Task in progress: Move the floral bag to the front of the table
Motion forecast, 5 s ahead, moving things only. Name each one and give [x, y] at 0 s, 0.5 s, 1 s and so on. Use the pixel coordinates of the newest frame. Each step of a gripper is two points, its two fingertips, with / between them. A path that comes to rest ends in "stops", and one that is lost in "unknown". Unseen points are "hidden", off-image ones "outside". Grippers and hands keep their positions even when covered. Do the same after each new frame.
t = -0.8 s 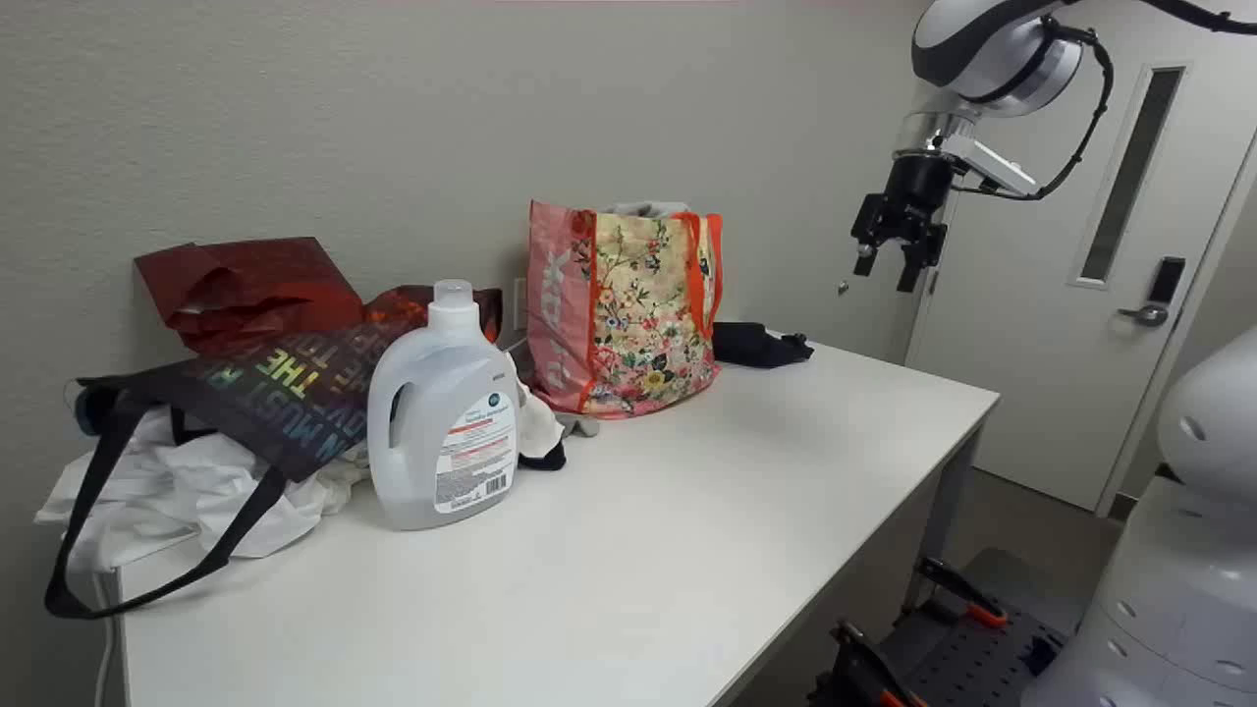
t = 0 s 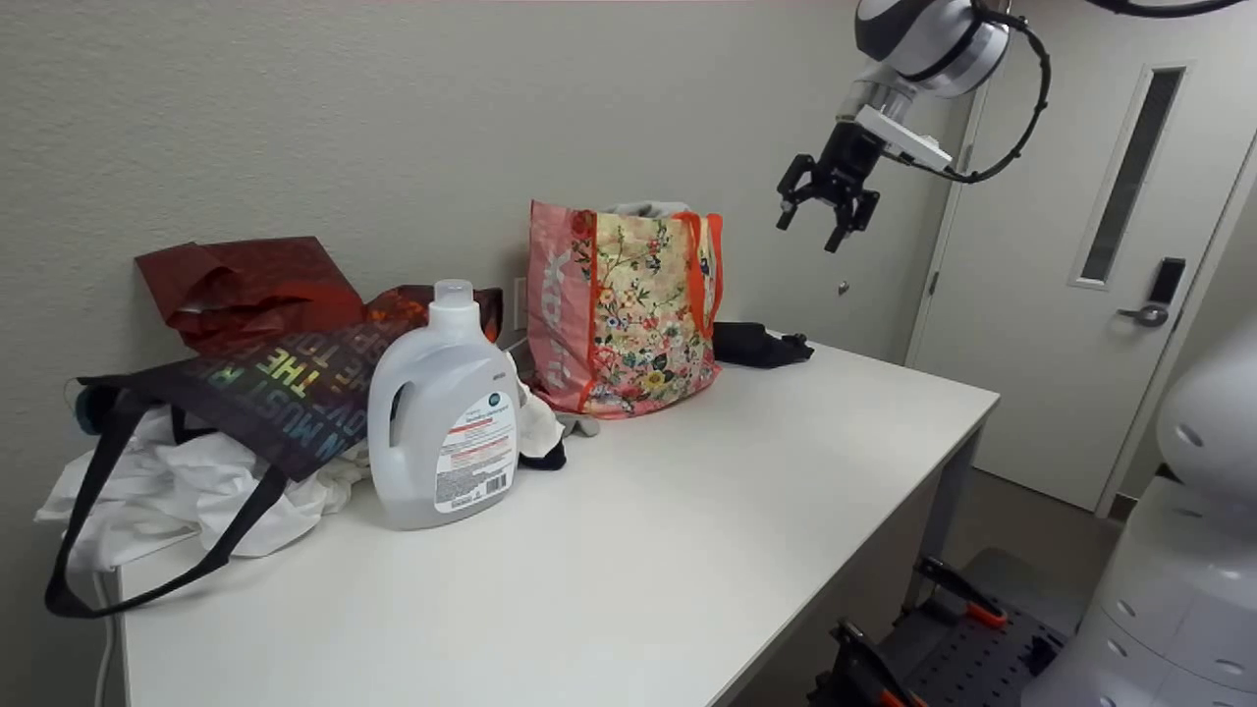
floral tote bag: [623, 310] [623, 310] [623, 310] [623, 310] [624, 312] [630, 312] [637, 312] [644, 312] [666, 315] [690, 318] [721, 322]
gripper: [827, 253]/[784, 232] [770, 241]/[727, 223] [743, 236]/[701, 218] [731, 238]/[690, 221] [742, 264]/[699, 252] [769, 271]/[723, 268] [790, 265]/[744, 266] [791, 274]/[761, 275] [777, 275]/[773, 276] [799, 268]/[798, 268] [848, 266]/[847, 266]

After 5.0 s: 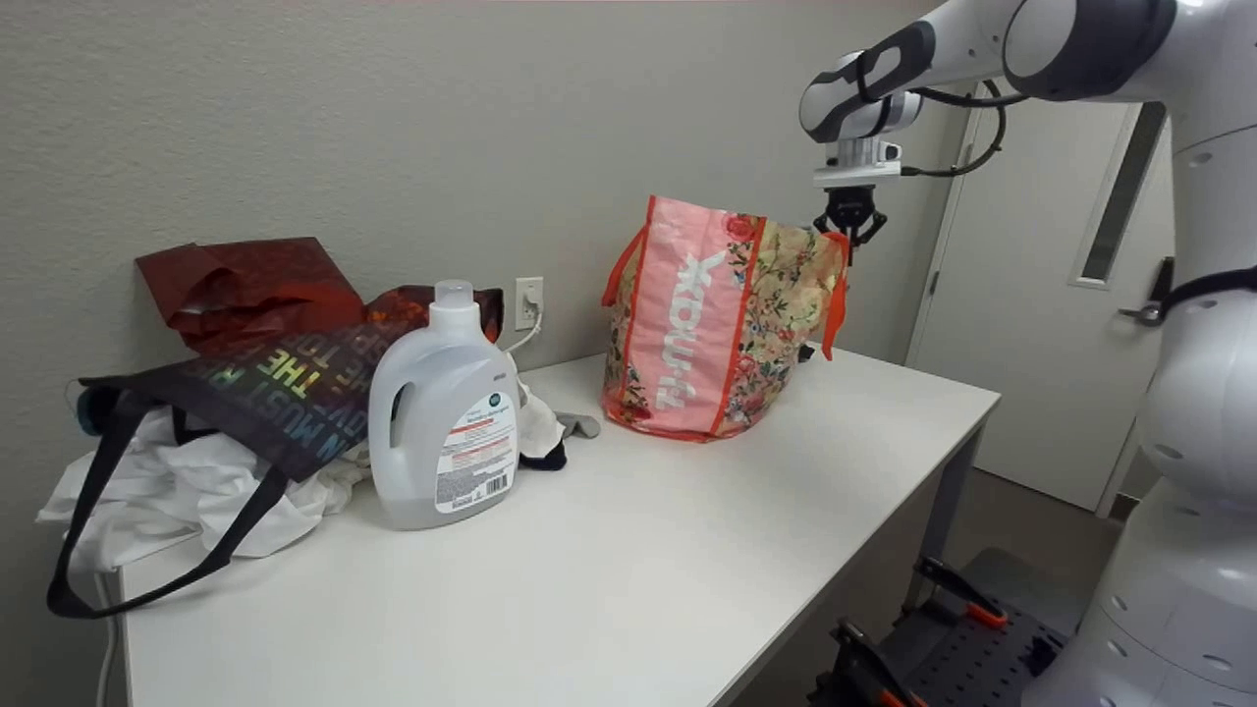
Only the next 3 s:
floral tote bag: [721, 322] [769, 328] [813, 335] [831, 340] [823, 340] stops
gripper: [848, 266]/[847, 266] [890, 272]/[889, 271] [946, 277]/[946, 277] [969, 276]/[968, 276] [908, 256]/[882, 248] [876, 192]/[829, 175] [838, 135]/[790, 117]

